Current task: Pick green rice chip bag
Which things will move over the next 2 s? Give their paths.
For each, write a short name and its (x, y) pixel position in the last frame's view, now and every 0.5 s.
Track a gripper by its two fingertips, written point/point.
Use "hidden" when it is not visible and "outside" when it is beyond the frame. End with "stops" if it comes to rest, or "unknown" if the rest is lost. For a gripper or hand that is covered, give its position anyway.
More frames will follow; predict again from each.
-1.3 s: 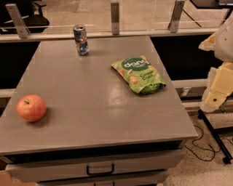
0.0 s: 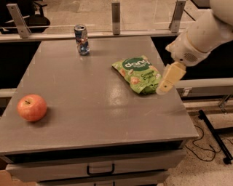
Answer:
green rice chip bag: (140, 74) (139, 74) (138, 73) (137, 72) (134, 69)
robot gripper: (159, 93)/(161, 84) (147, 88)/(149, 78) (137, 88)/(141, 75) (136, 85)/(139, 76) (133, 78)/(135, 74)

